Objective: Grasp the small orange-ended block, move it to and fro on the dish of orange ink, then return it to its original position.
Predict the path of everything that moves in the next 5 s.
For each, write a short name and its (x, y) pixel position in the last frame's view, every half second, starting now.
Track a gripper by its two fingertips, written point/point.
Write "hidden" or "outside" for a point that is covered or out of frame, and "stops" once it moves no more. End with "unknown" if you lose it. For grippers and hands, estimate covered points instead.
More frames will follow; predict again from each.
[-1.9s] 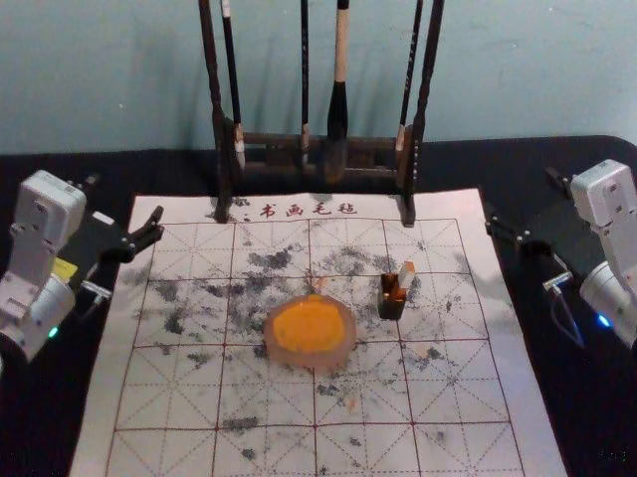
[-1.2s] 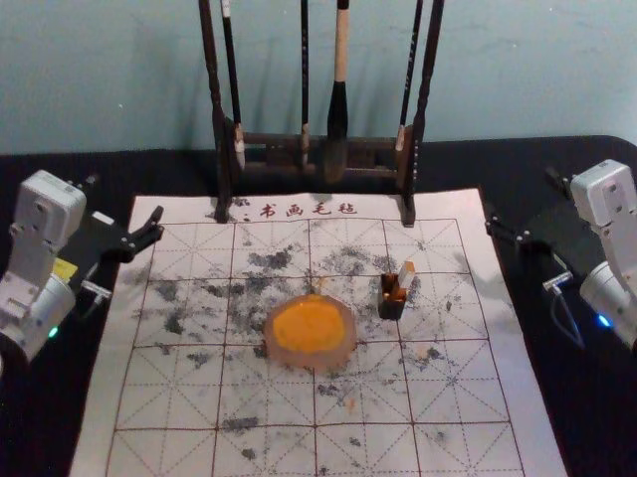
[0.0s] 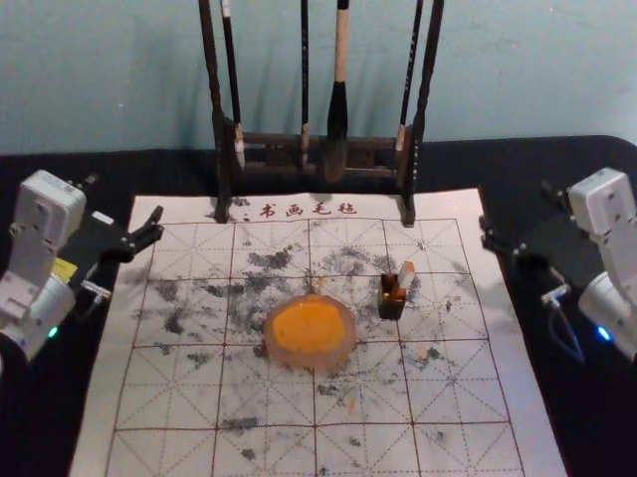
robot's right gripper: (482, 223)/(538, 191) (432, 310)/(481, 275) (378, 284)/(428, 257) (369, 257)/(421, 241) (369, 262)/(421, 246) (368, 268)/(420, 250) (366, 269)/(418, 249) (372, 266)/(412, 251) (386, 261)/(401, 256) (391, 261)/(398, 258) (391, 249)/(398, 246)

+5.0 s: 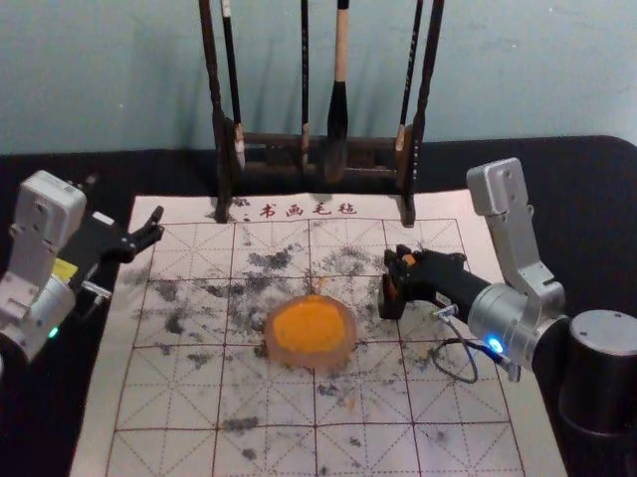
small orange-ended block: (400, 277) (404, 247) (386, 228) (341, 247) (320, 268) (309, 285) (303, 293) (306, 296) (308, 299) (311, 303) (316, 307)
robot's right gripper: (391, 249)/(398, 246) (396, 214)/(403, 211) (370, 200)/(377, 196) (319, 226)/(325, 221) (299, 247)/(303, 241) (285, 265)/(289, 258) (280, 271)/(284, 264) (287, 276)/(291, 269) (287, 280)/(291, 273) (291, 280)/(295, 273) (299, 283)/(302, 276)

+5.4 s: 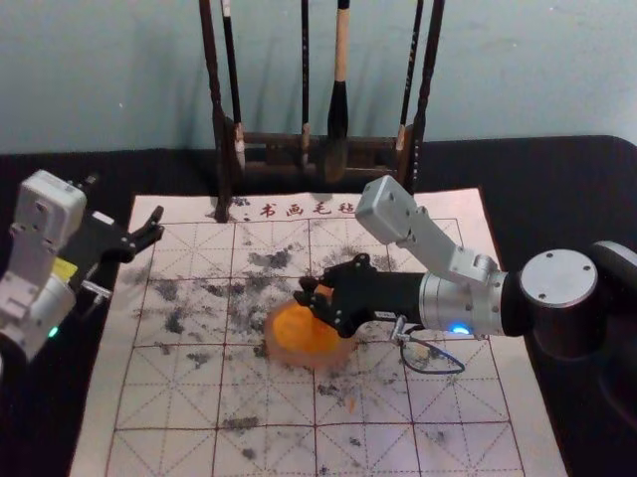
small orange-ended block: (320, 310) (309, 319) (299, 314) (305, 308) (316, 303) (324, 304) (322, 314) (311, 320) (298, 316) (302, 306) (309, 301)
robot's right gripper: (297, 292)/(300, 284) (284, 302)/(287, 294) (274, 295)/(278, 288) (278, 281)/(281, 274) (293, 277)/(297, 270) (303, 286)/(307, 278) (301, 299)/(304, 291) (285, 303)/(288, 295) (274, 298)/(277, 290) (276, 285)/(279, 277) (289, 278)/(293, 271)

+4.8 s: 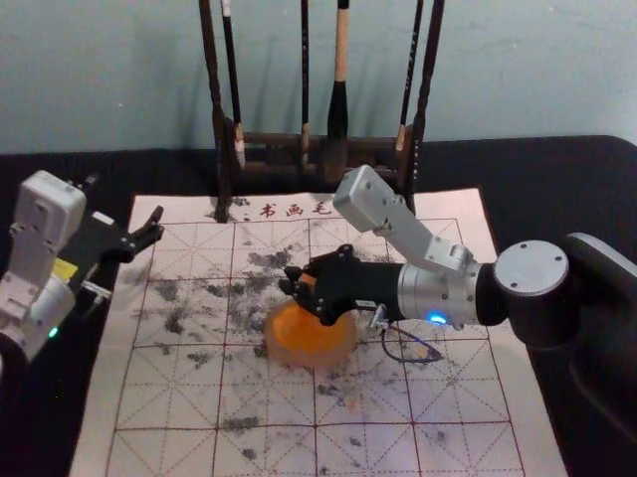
small orange-ended block: (305, 300) (317, 301) (320, 310) (308, 314) (297, 316) (295, 307) (309, 301) (321, 304) (320, 314) (306, 319) (294, 315)
robot's right gripper: (283, 279)/(287, 272) (294, 282)/(298, 274) (297, 293)/(300, 285) (284, 302)/(287, 295) (271, 298)/(274, 291) (271, 287)/(275, 280) (288, 279)/(291, 272) (301, 285)/(304, 277) (298, 298)/(301, 290) (280, 302)/(283, 294) (268, 296)/(272, 289)

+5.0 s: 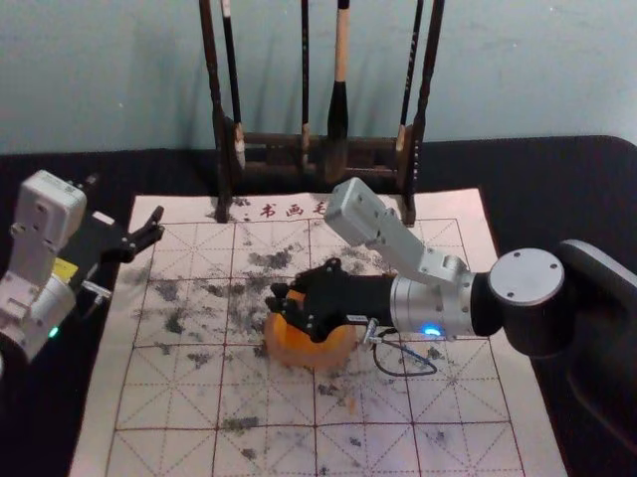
small orange-ended block: (294, 315) (298, 305) (311, 286) (325, 266) (346, 249) (391, 243) (406, 257) (405, 264) (402, 269) (400, 274) (397, 279)
robot's right gripper: (268, 296)/(272, 289) (275, 285)/(279, 278) (287, 278)/(291, 271) (291, 262)/(295, 255) (329, 220)/(335, 215) (381, 211)/(387, 207) (393, 229)/(399, 225) (391, 237)/(397, 233) (387, 238)/(394, 235) (387, 248)/(393, 244) (383, 255)/(389, 251)

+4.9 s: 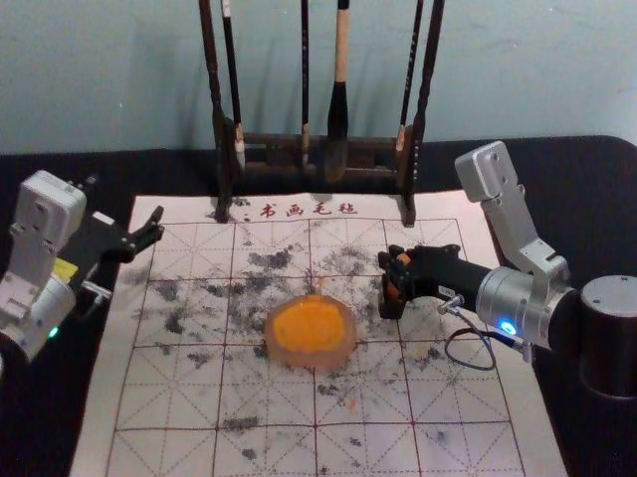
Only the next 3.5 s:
robot's right gripper: (383, 253)/(390, 250) (380, 261)/(386, 257) (380, 262)/(386, 258) (371, 265)/(392, 253) (359, 272)/(402, 247) (385, 200)/(440, 176) (442, 237)/(498, 217) (440, 250)/(495, 229)

